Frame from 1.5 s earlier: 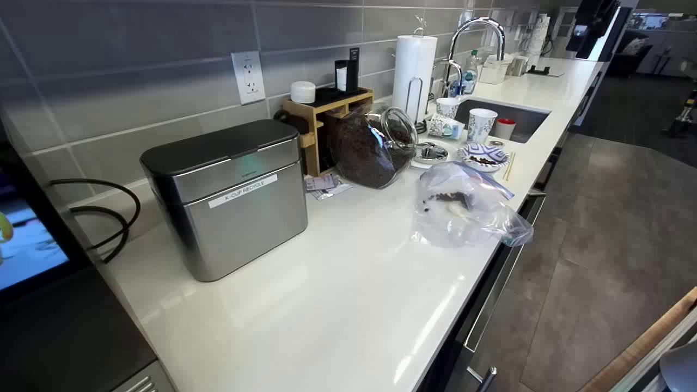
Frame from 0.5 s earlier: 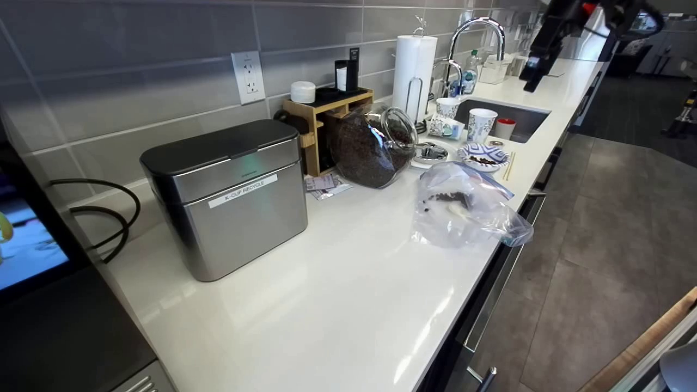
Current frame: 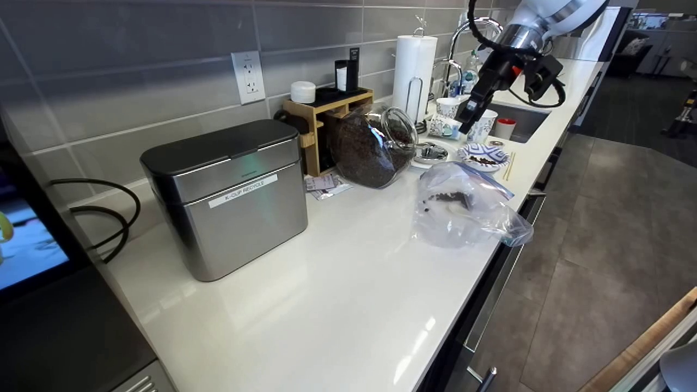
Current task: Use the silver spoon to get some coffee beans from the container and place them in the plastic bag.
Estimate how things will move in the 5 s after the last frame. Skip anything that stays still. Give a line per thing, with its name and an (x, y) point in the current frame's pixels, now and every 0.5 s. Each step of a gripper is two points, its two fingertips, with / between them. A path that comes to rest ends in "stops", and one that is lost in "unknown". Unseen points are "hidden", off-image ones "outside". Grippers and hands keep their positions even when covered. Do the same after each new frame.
gripper: (462, 132)/(463, 121) (446, 144)/(447, 130) (440, 147)/(440, 130) (432, 150)/(429, 131) (426, 154)/(422, 133) (422, 154)/(417, 137) (422, 153)/(418, 138) (422, 154)/(419, 140) (422, 156)/(418, 142) (419, 153)/(419, 151) (421, 153)/(421, 152)

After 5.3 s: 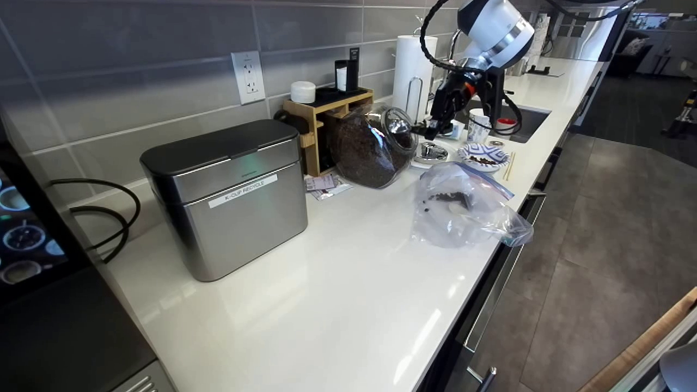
silver spoon: (412, 128) (420, 121) (420, 124) (411, 132) (402, 139) (398, 140) (396, 142) (394, 143) (392, 141) (390, 137) (390, 132)
gripper: (428, 140)/(427, 139) (433, 129)/(433, 128) (434, 132)/(434, 131) (428, 139)/(428, 138) (421, 145)/(421, 145) (418, 146)/(417, 145) (418, 147)/(417, 146) (414, 148)/(413, 148) (410, 145)/(410, 144) (408, 139)/(407, 138) (406, 138)/(406, 137)

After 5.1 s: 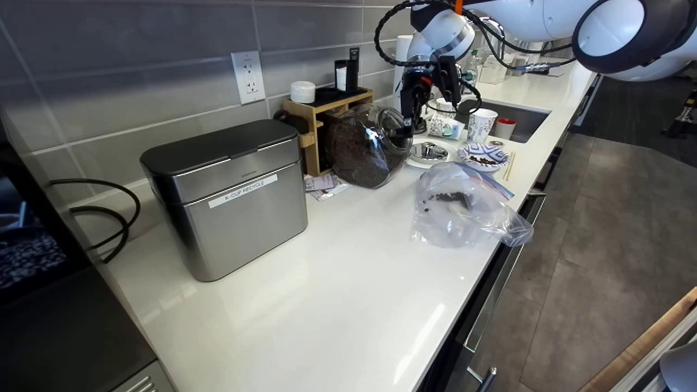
silver spoon: (390, 132) (400, 129) (418, 124) (437, 119) (462, 124) (475, 136) (478, 141) (485, 142) (481, 145) (478, 151) (477, 156)
gripper: (407, 138)/(407, 137) (419, 134)/(419, 133) (437, 127)/(437, 126) (461, 120)/(461, 119) (489, 123)/(490, 122) (500, 138)/(501, 137) (502, 142)/(502, 141) (511, 142)/(511, 142) (505, 144)/(505, 144) (498, 150)/(498, 149) (502, 153)/(503, 153)

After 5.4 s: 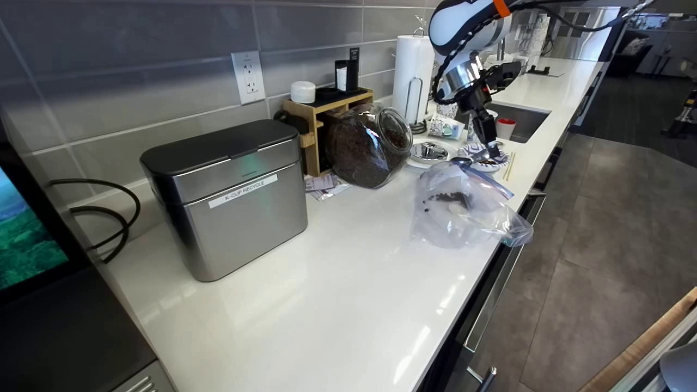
silver spoon: (474, 160) (469, 162) (466, 164) (464, 162) (463, 160) (465, 158) (465, 157) (464, 152) (464, 148) (465, 145) (470, 132)
gripper: (495, 157)/(495, 157) (490, 161)/(490, 161) (487, 164)/(488, 164) (485, 163)/(486, 163) (485, 161)/(485, 161) (488, 159)/(489, 160) (487, 156)/(487, 157) (486, 151)/(486, 152) (486, 146)/(486, 147) (487, 145)/(487, 146) (495, 135)/(496, 136)

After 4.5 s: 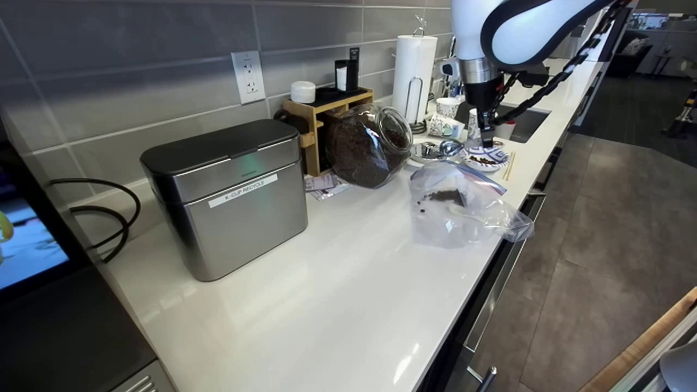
silver spoon: (465, 146) (469, 133) (474, 120) (468, 112) (449, 111) (434, 117) (424, 125) (413, 131) (404, 137) (399, 141) (399, 142)
gripper: (487, 145)/(487, 146) (495, 136)/(495, 136) (502, 127)/(502, 127) (493, 121)/(493, 120) (470, 118)/(471, 117) (456, 121)/(456, 120) (444, 128)/(443, 127) (432, 135)/(431, 134) (421, 142)/(420, 141) (415, 144)/(414, 143) (416, 144)/(413, 138)

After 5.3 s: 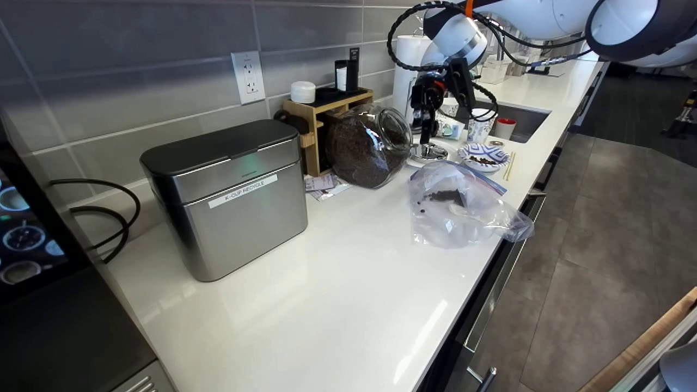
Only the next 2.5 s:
gripper: (422, 143)/(416, 129) (436, 142)/(424, 115) (434, 137)/(423, 116) (422, 137)/(418, 127) (434, 128)/(437, 123) (464, 125)/(467, 118)

